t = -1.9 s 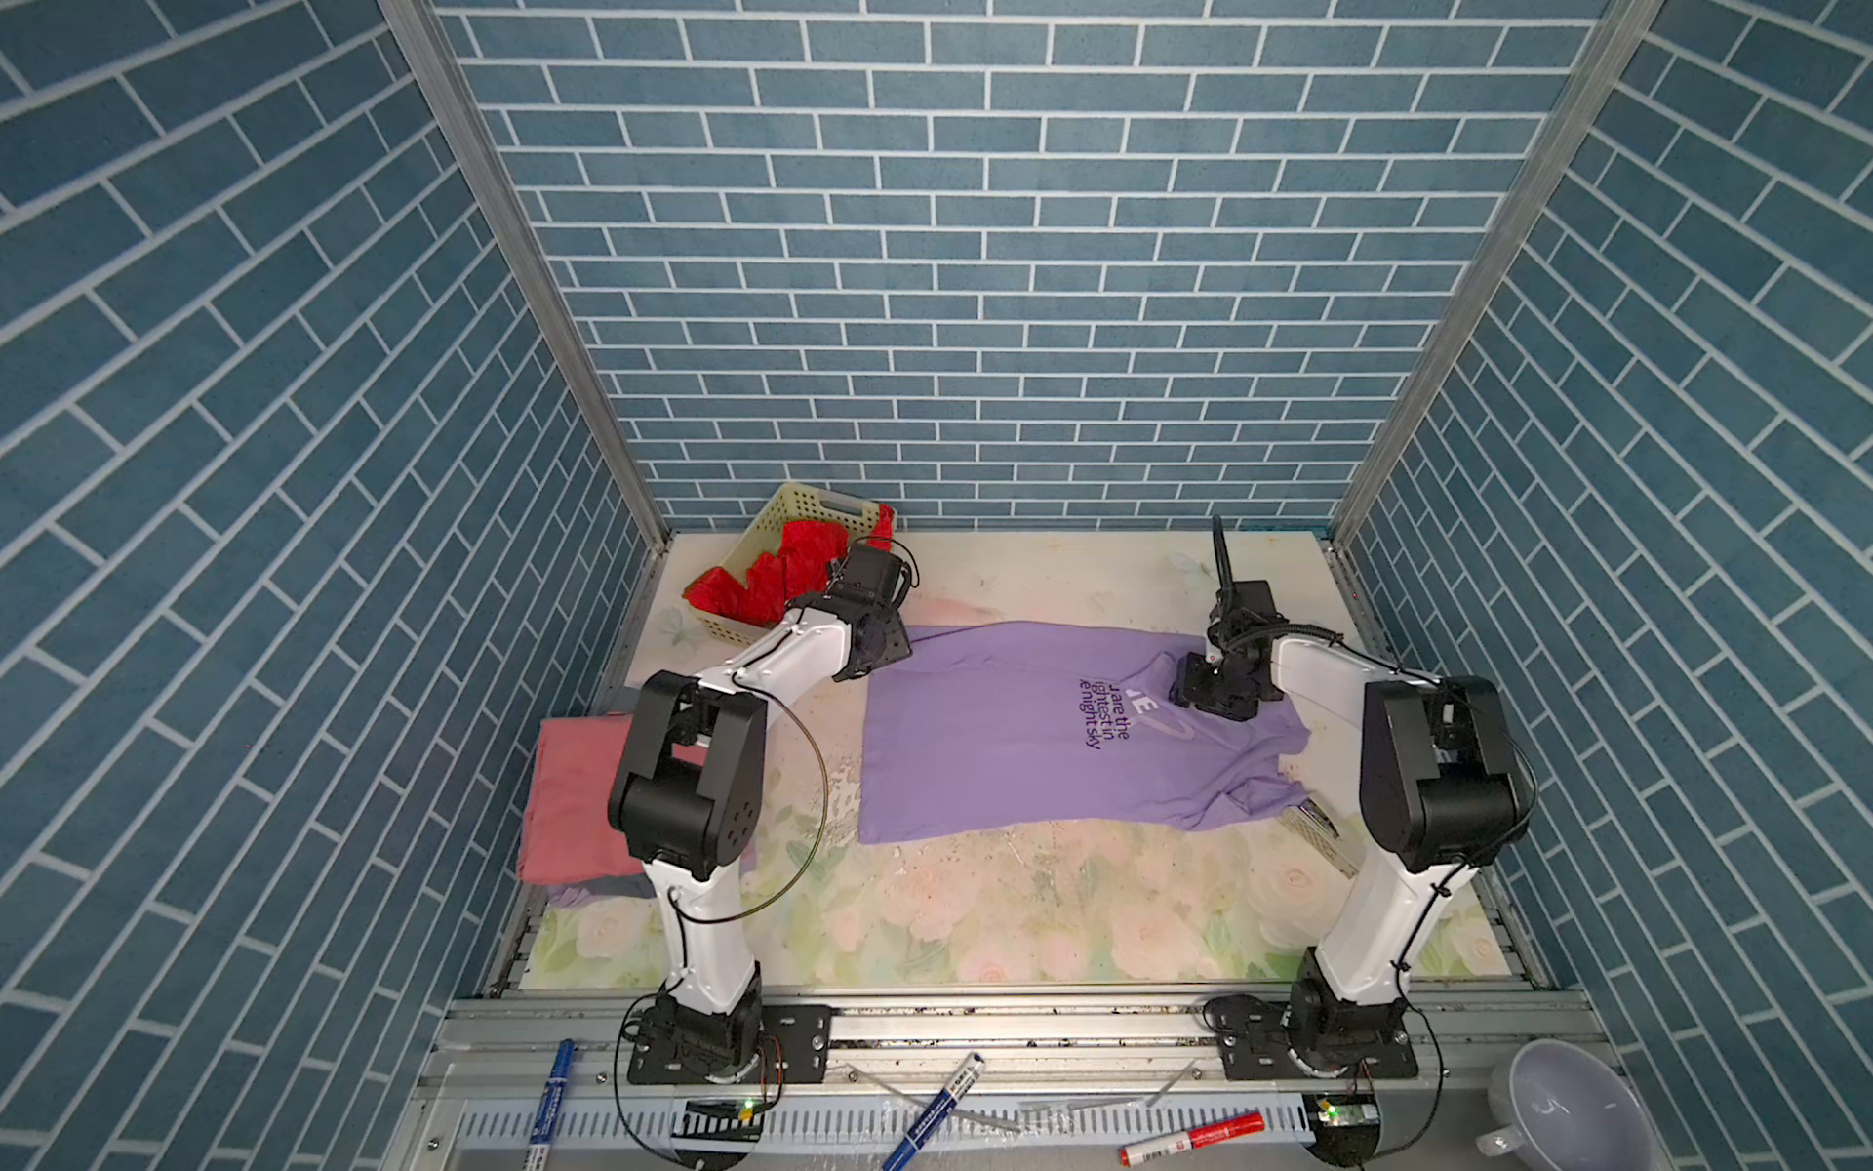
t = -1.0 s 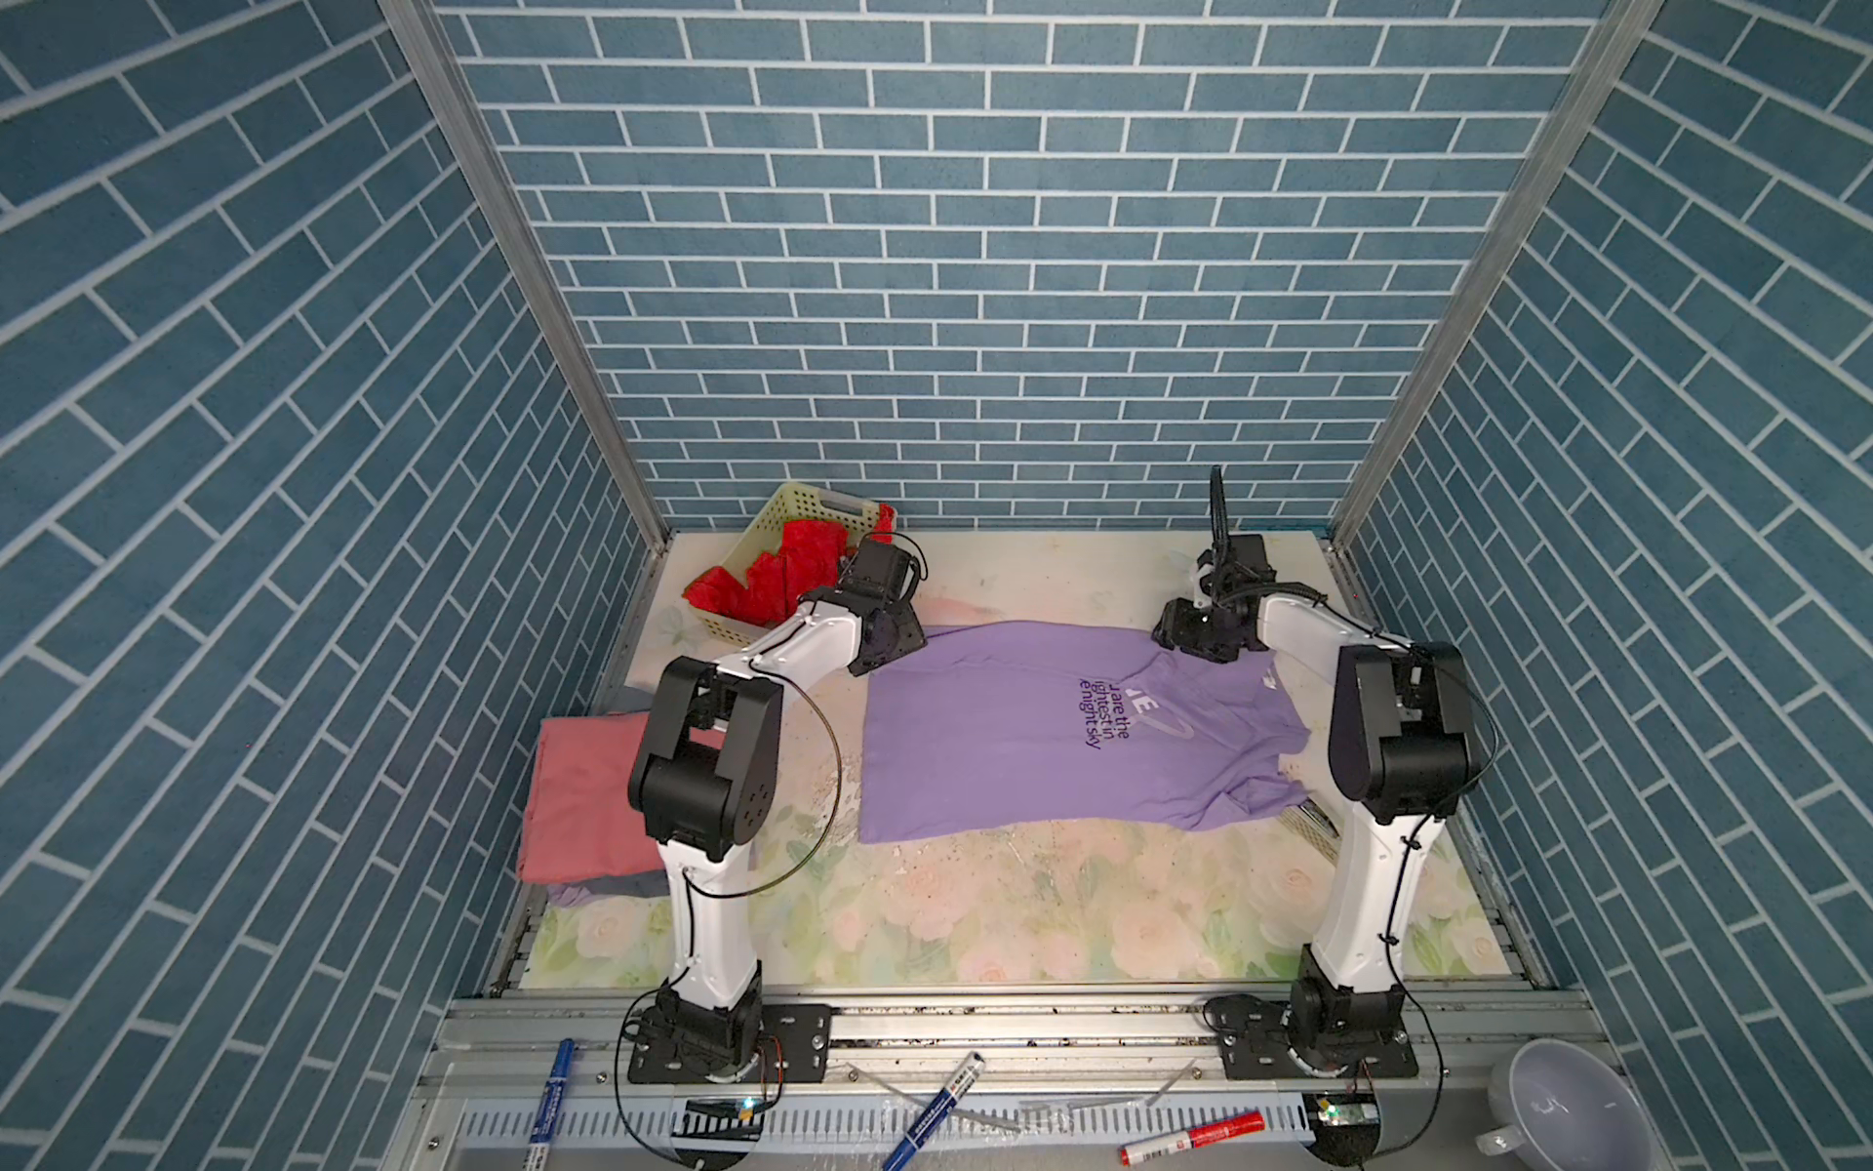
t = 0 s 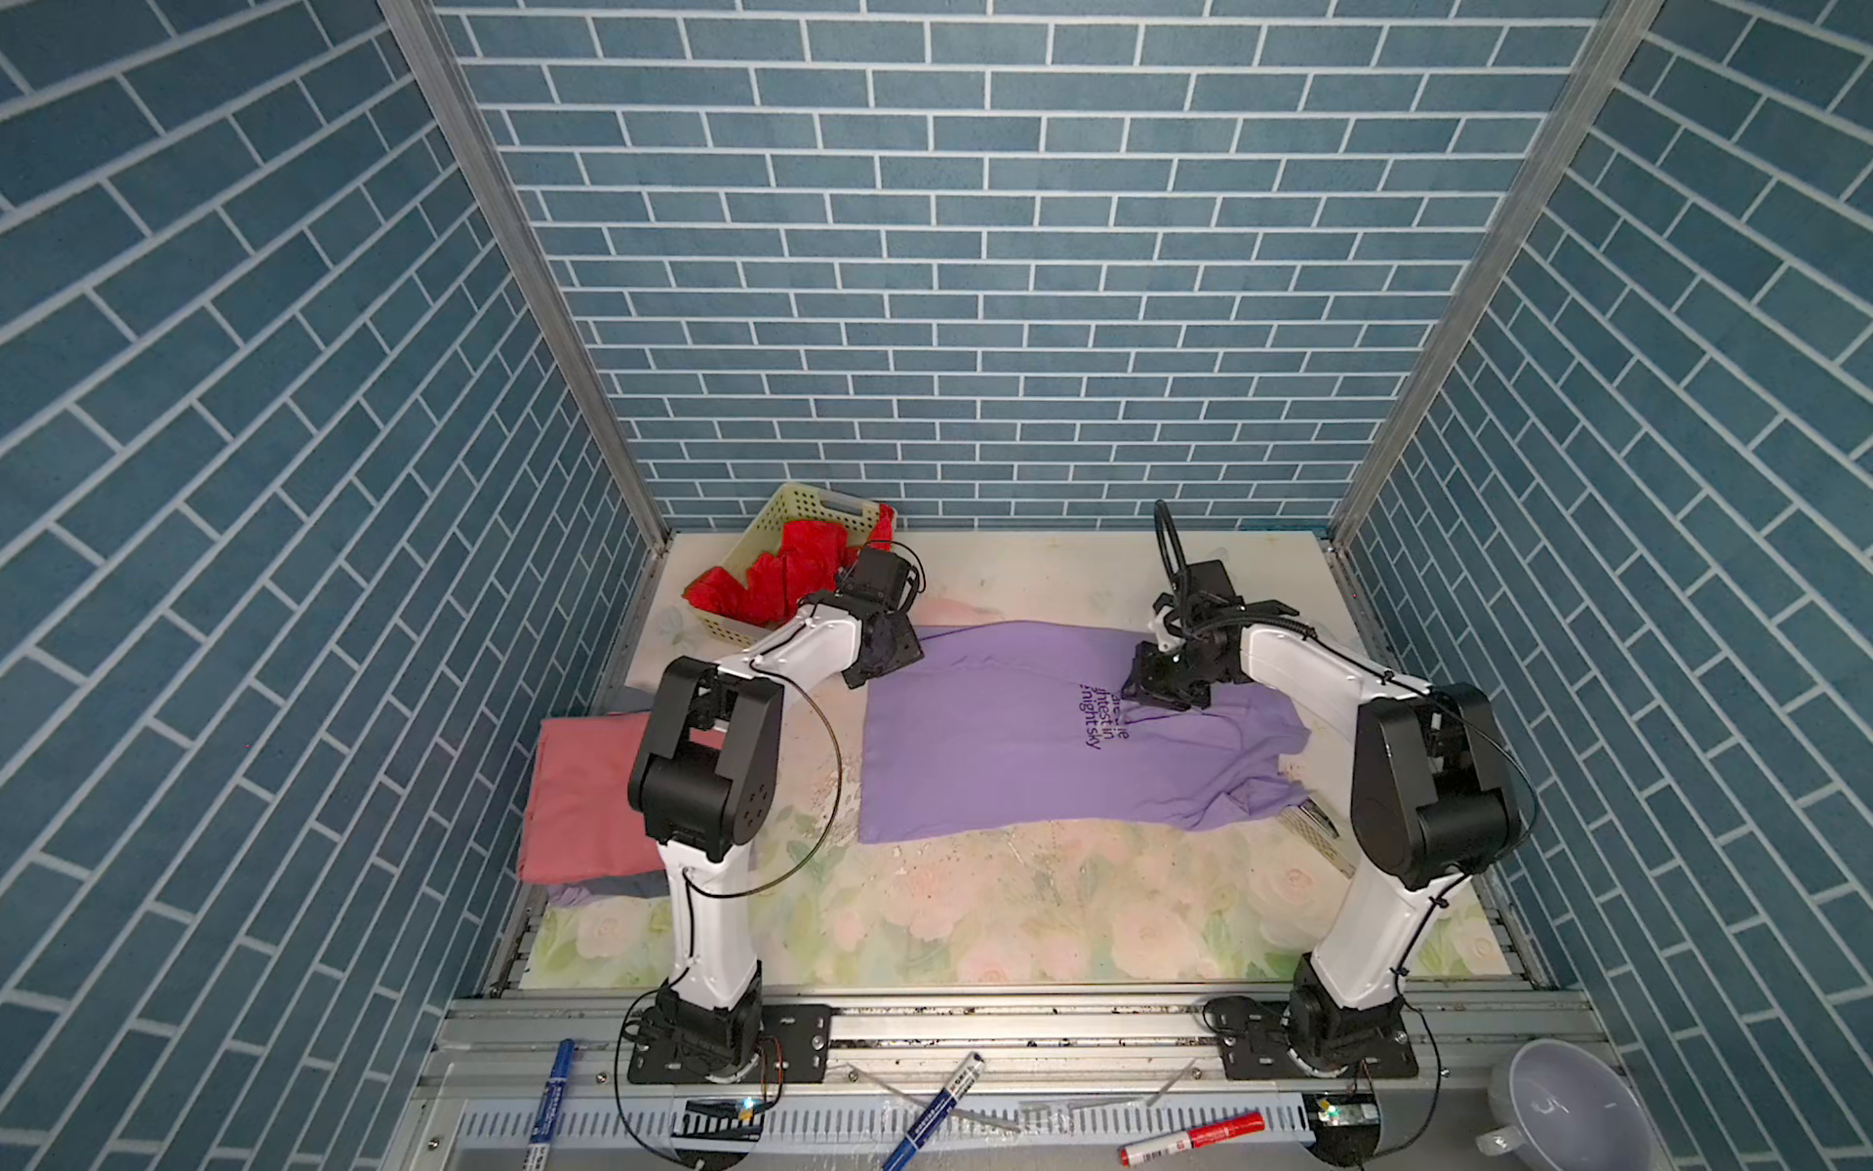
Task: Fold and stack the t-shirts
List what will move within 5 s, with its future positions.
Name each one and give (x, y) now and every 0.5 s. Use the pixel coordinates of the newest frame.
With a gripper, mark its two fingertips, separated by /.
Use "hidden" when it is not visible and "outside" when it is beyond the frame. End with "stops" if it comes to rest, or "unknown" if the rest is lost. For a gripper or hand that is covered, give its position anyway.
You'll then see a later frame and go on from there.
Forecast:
purple t-shirt: (1068, 729) (1068, 729) (1068, 729) (1068, 729) (1068, 729) (1075, 706) (1089, 656) (1089, 643) stops
robot's left gripper: (869, 667)/(907, 650) (870, 656)/(910, 640) (872, 658)/(911, 641) (878, 658)/(917, 642) (899, 644)/(938, 629) (910, 668)/(948, 654) (934, 586)/(967, 570) (925, 588)/(961, 570) (883, 682)/(925, 667) (874, 714)/(914, 702) (886, 720)/(899, 715)
robot's right gripper: (1124, 694)/(1139, 698) (1139, 676)/(1164, 683) (1135, 702)/(1155, 707) (1148, 736)/(1172, 743) (1191, 676)/(1215, 686) (1217, 656)/(1239, 668) (1217, 575)/(1234, 589) (1237, 584)/(1260, 602) (1213, 701)/(1243, 729) (1206, 699)/(1229, 727) (1211, 717)/(1211, 717)

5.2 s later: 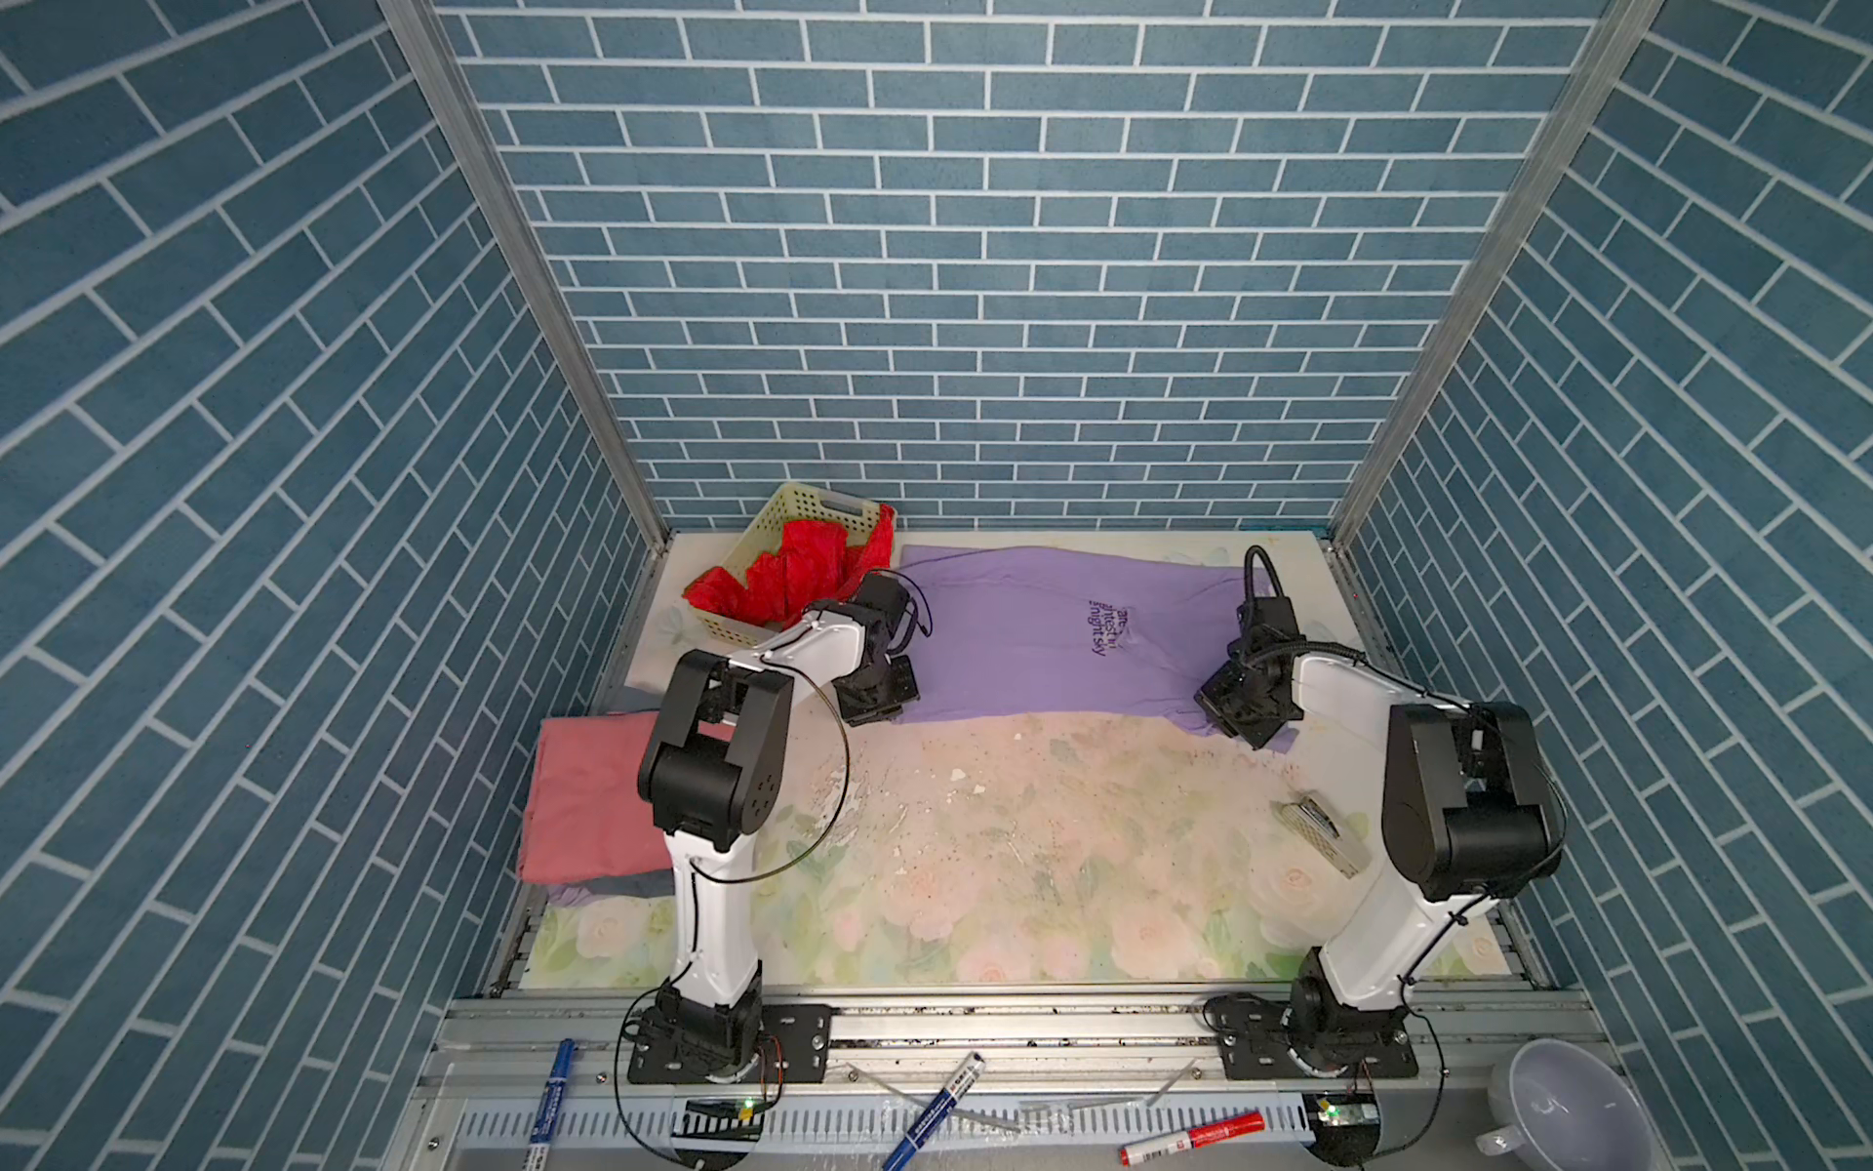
purple t-shirt: (1089, 638) (1081, 649) (1085, 647) (1086, 644) (1086, 644) (1086, 644) (1086, 644) (1086, 644) (1080, 646) (1050, 667) (1024, 699)
robot's left gripper: (892, 717)/(893, 717) (878, 752)/(879, 752) (893, 653)/(894, 653) (891, 620)/(892, 619) (870, 600)/(902, 582) (925, 583)/(961, 570) (922, 593)/(957, 580) (933, 589)/(968, 581) (921, 633)/(957, 627) (935, 744)/(973, 740) (1023, 867)/(1068, 876)
robot's right gripper: (1211, 720)/(1212, 721) (1247, 717)/(1248, 718) (1206, 621)/(1207, 622) (1211, 616)/(1213, 617) (1195, 597)/(1228, 613) (1175, 614)/(1200, 630) (1142, 593)/(1167, 612) (1187, 642)/(1216, 663) (1187, 648)/(1214, 668) (1138, 577)/(1160, 597) (1048, 568)/(1065, 584)

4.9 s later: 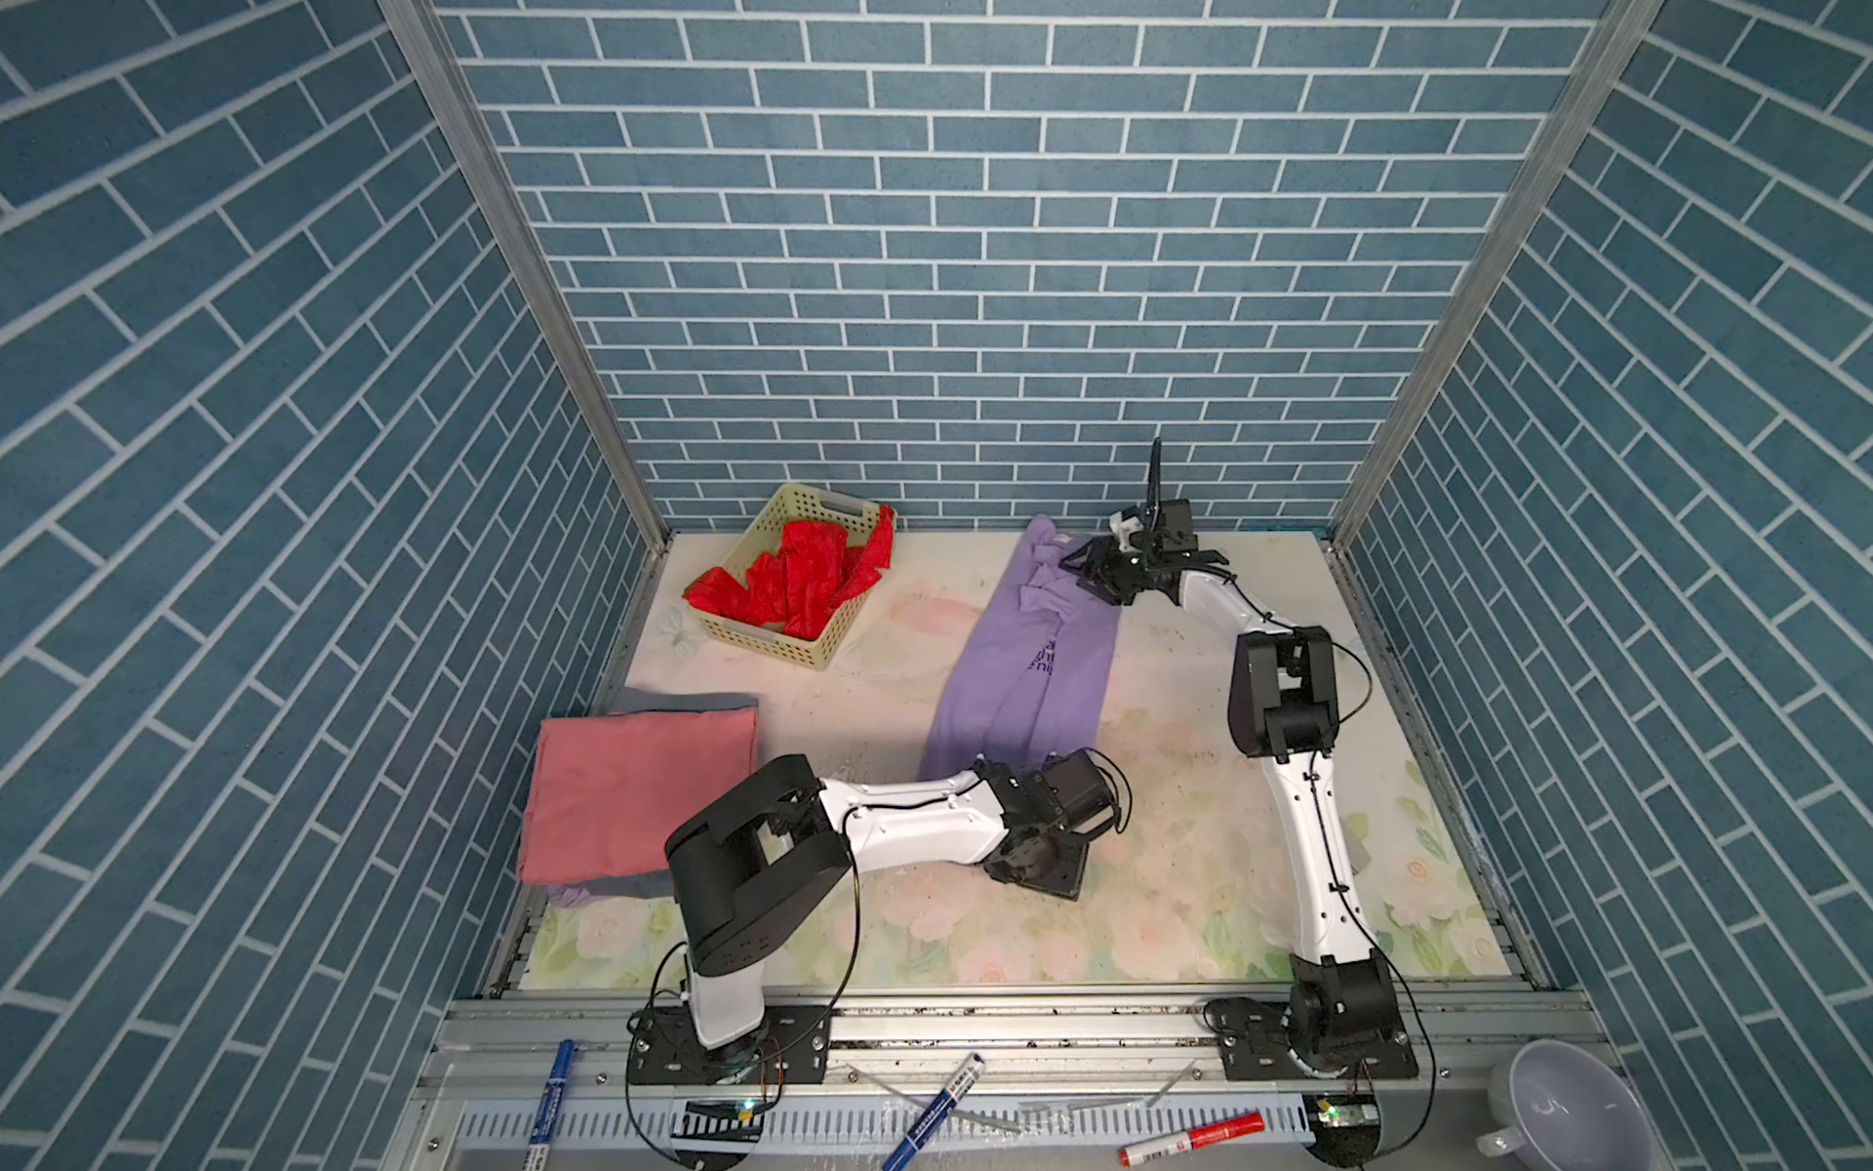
purple t-shirt: (1024, 697) (1024, 708) (1018, 711) (1016, 706) (1037, 711) (1051, 714) (1051, 714) (1051, 714) (1051, 711) (1048, 647) (1045, 632)
robot's left gripper: (1029, 870)/(1073, 880) (984, 823)/(1033, 828) (931, 797)/(979, 795) (967, 821)/(1011, 819) (1032, 863)/(1078, 863) (966, 855)/(1012, 845) (973, 878)/(1011, 867) (987, 882)/(1011, 875) (1009, 870)/(1011, 869) (1024, 680)/(1025, 679) (998, 640)/(999, 640)
robot's right gripper: (1059, 563)/(1075, 579) (1081, 546)/(1103, 561) (1073, 577)/(1095, 591) (1042, 562)/(1063, 576) (1045, 563)/(1066, 576) (1103, 639)/(1133, 656) (1131, 814)/(1165, 836) (1123, 859)/(1152, 882) (1141, 848)/(1142, 849) (1112, 684)/(1113, 685) (1100, 620)/(1102, 620)

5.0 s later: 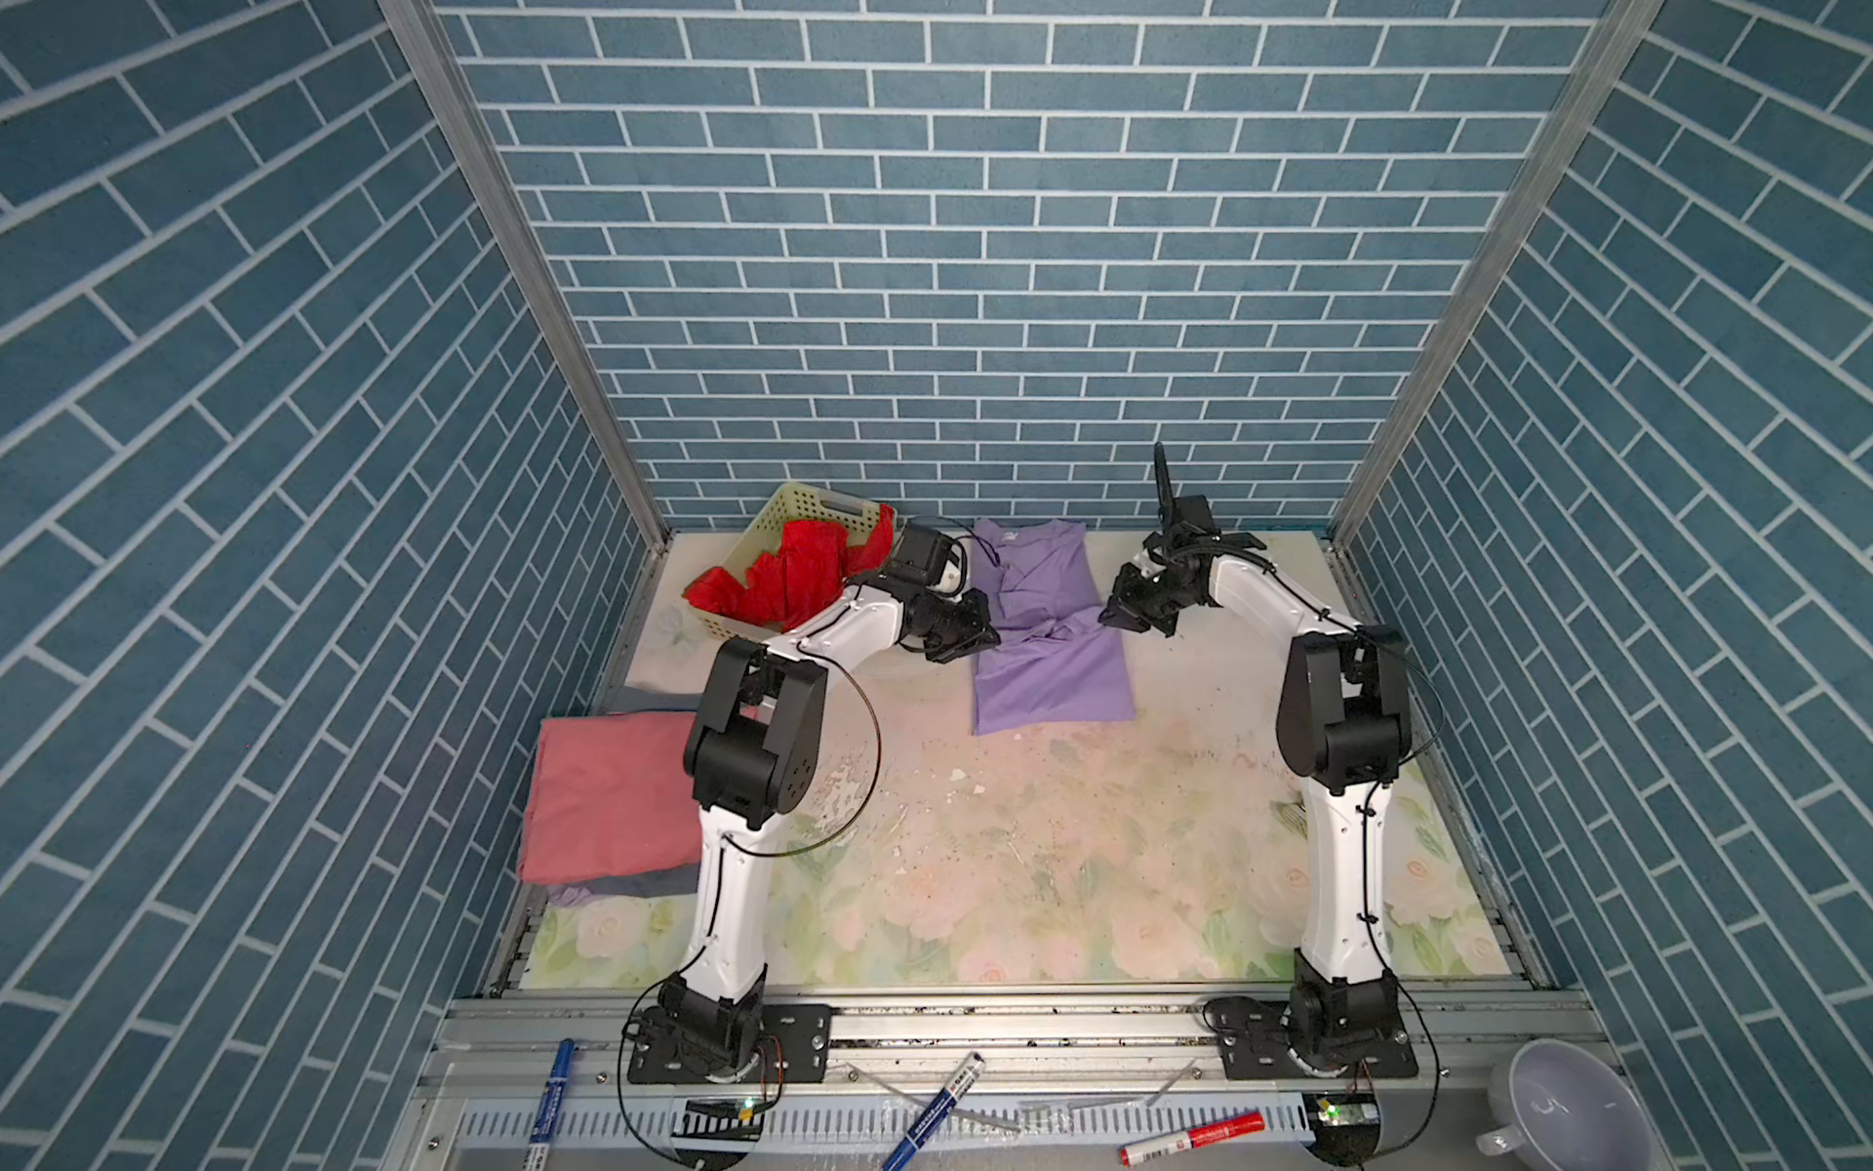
purple t-shirt: (1045, 632) (1045, 632) (1045, 632) (1045, 632) (1042, 635) (1057, 694) (1062, 665) (1067, 644) stops
robot's left gripper: (998, 640)/(999, 640) (965, 628)/(991, 612) (968, 728)/(1007, 708) (981, 739)/(1012, 713) (982, 729)/(984, 727) (983, 785)/(985, 783) (1022, 654)/(1024, 653) (1008, 577)/(1020, 566) (985, 575)/(1006, 557) (965, 680)/(1004, 656) (995, 707)/(1026, 681)
robot's right gripper: (1100, 620)/(1102, 620) (1113, 590)/(1137, 609) (1121, 701)/(1148, 727) (1110, 692)/(1132, 721) (1112, 706)/(1113, 707) (1139, 746)/(1139, 747) (1129, 674)/(1130, 675) (1116, 572)/(1125, 589) (1137, 550)/(1148, 572) (1112, 613)/(1139, 641) (1116, 656)/(1141, 690)

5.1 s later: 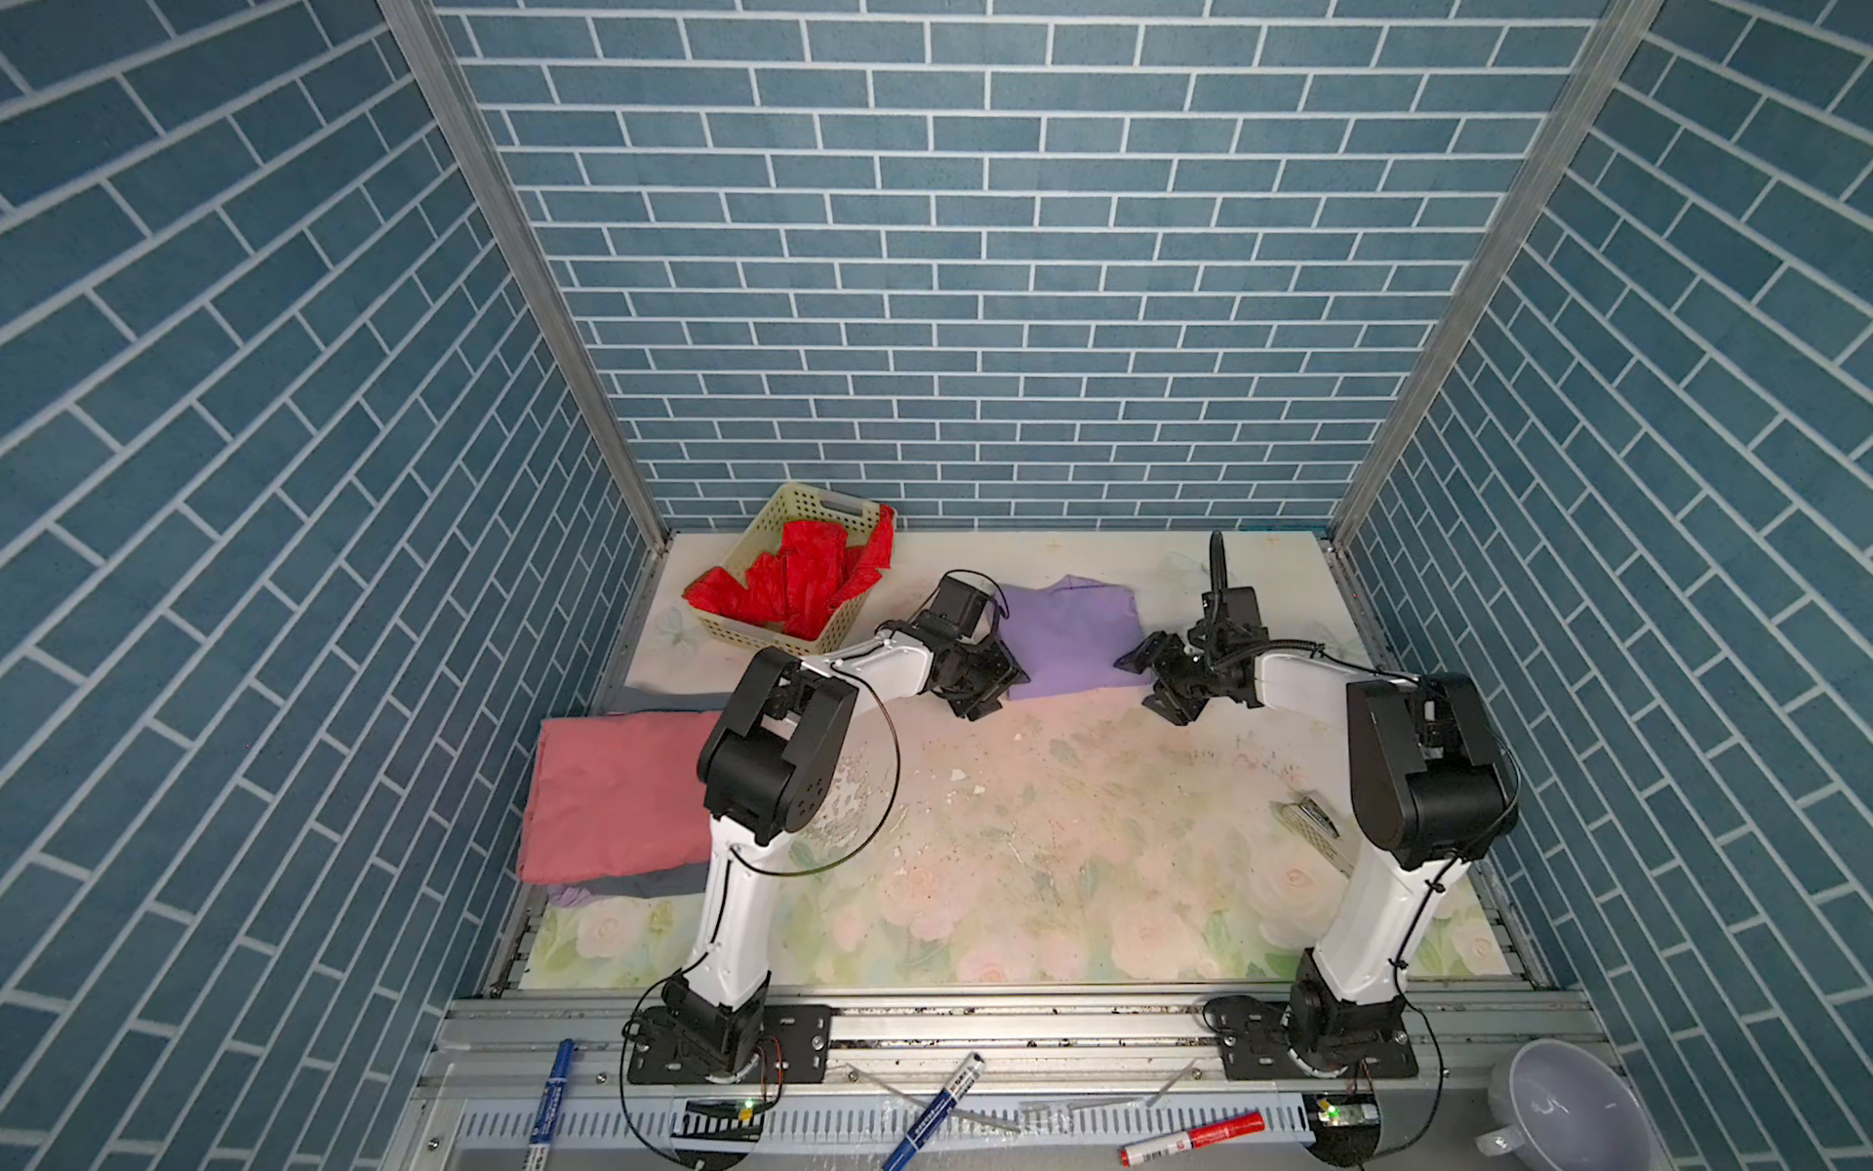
purple t-shirt: (1068, 635) (1077, 632) (1096, 633) (1089, 636) (1091, 641) (1089, 644) (1051, 672) (913, 761) (804, 791) (740, 792) (724, 794)
robot's left gripper: (1002, 703)/(1028, 679) (1043, 676)/(1046, 673) (1085, 673)/(1089, 669) (1021, 715)/(1056, 660) (1039, 702)/(1064, 646) (1065, 675)/(1072, 651) (1024, 681)/(1027, 678) (885, 736)/(890, 737) (775, 739)/(781, 741) (714, 729)/(721, 730) (700, 729)/(707, 730)
robot's right gripper: (1116, 664)/(1142, 699) (1101, 653)/(1118, 694) (1087, 649)/(1094, 683) (1089, 664)/(1090, 668) (1090, 658)/(1091, 662) (1084, 666)/(1084, 671) (1080, 623)/(1091, 649) (1115, 592)/(1128, 618) stops

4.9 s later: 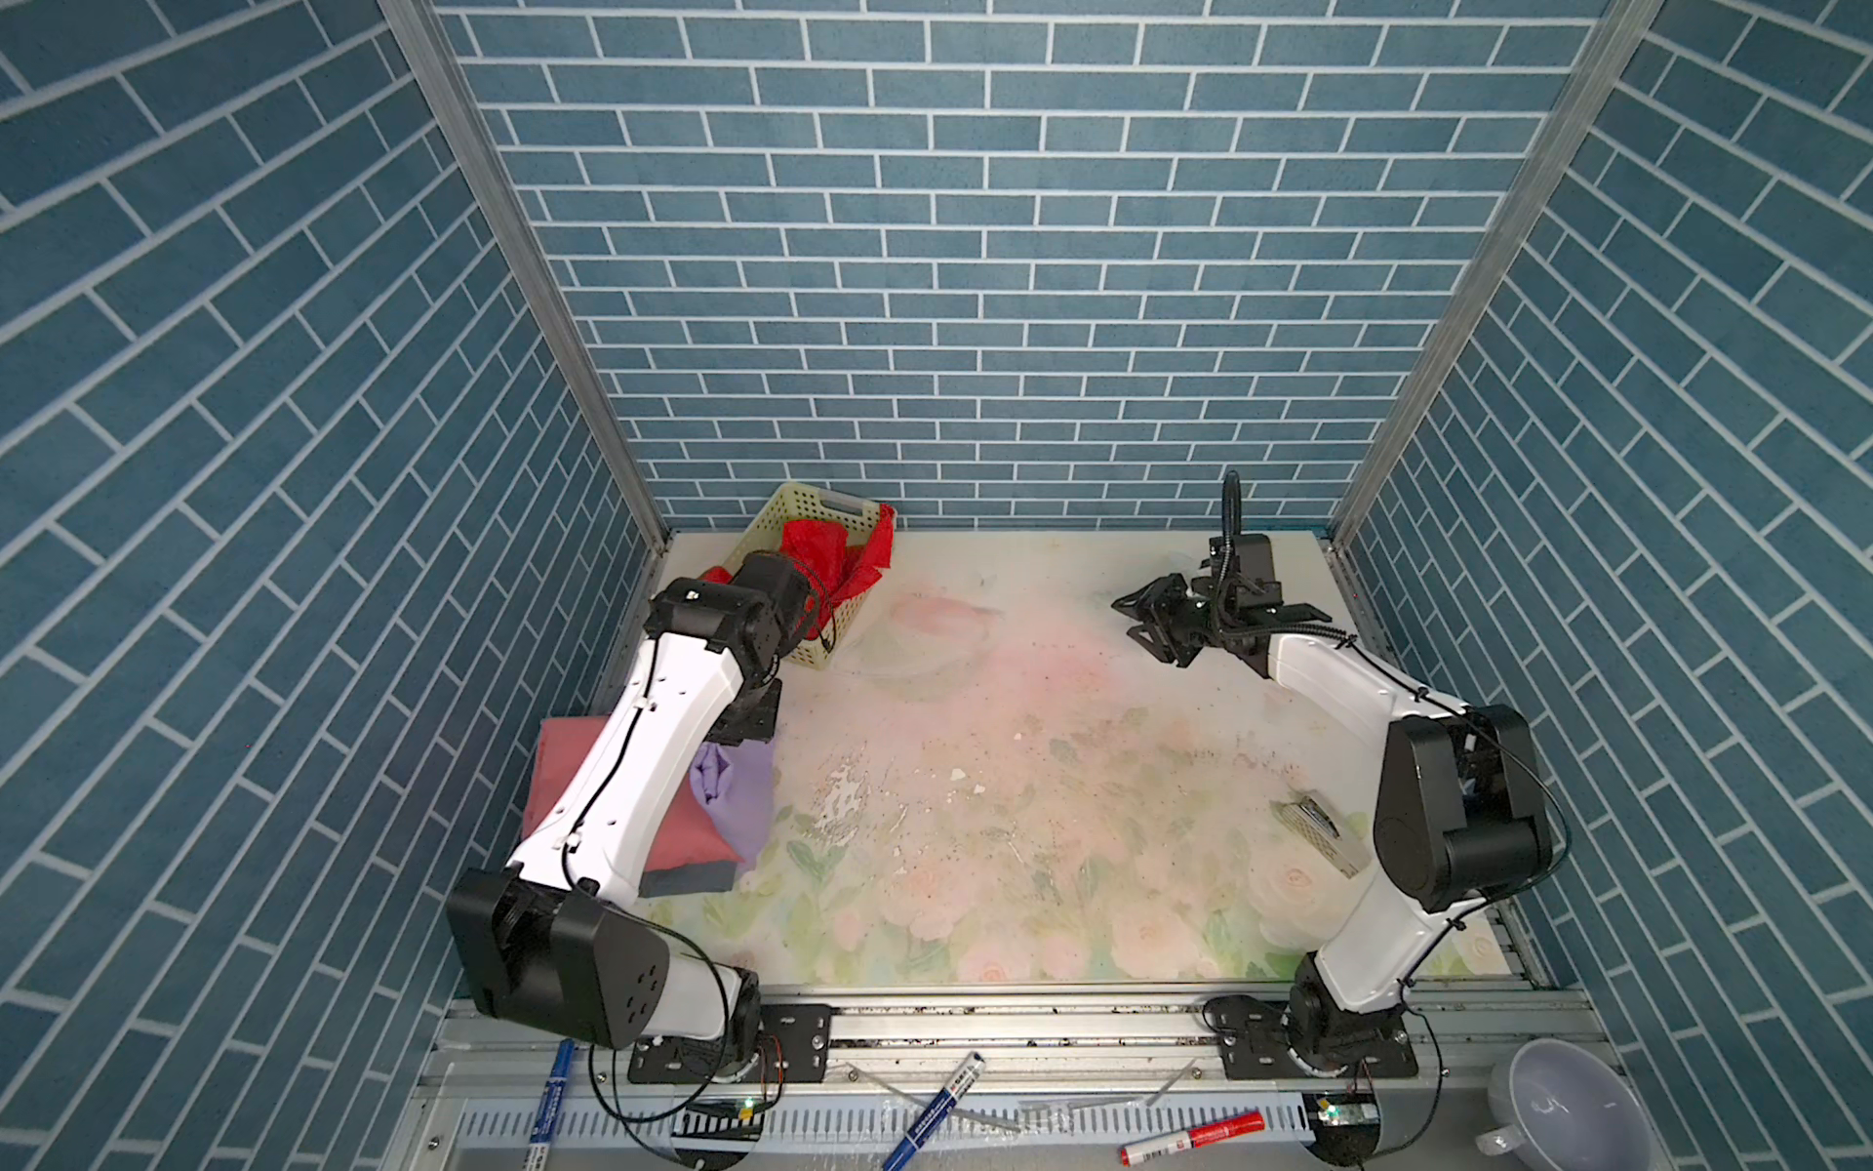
purple t-shirt: (729, 796) (705, 785) (679, 787) (657, 789) (643, 791) stops
robot's left gripper: (708, 733)/(714, 734) (657, 741)/(663, 741) (620, 761)/(627, 761) (574, 781)/(618, 781) (550, 754)/(620, 734) (633, 769)/(697, 729) (613, 718)/(684, 670) (690, 664)/(765, 645) (702, 679)/(775, 668) (726, 700)/(797, 696) (714, 695)/(786, 687)
robot's right gripper: (1114, 605)/(1128, 629) (1113, 608)/(1127, 633) (1111, 598)/(1125, 623) (1112, 601)/(1126, 626) (1115, 601)/(1130, 625) (1162, 578)/(1181, 609) (1224, 563)/(1254, 603) (1297, 561)/(1349, 601) (1331, 601)/(1391, 647) (1342, 633)/(1410, 683) (1299, 704)/(1372, 731)

